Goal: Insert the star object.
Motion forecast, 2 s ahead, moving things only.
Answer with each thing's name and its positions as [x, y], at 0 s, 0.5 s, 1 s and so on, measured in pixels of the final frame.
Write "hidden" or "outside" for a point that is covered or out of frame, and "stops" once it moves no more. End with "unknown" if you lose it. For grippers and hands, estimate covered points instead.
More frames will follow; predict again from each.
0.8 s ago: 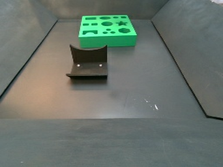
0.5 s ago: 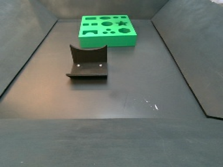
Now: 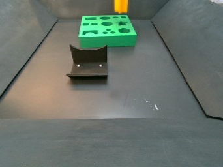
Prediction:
yellow star peg: [121, 6] [121, 10] [122, 12] [121, 12] [122, 14]

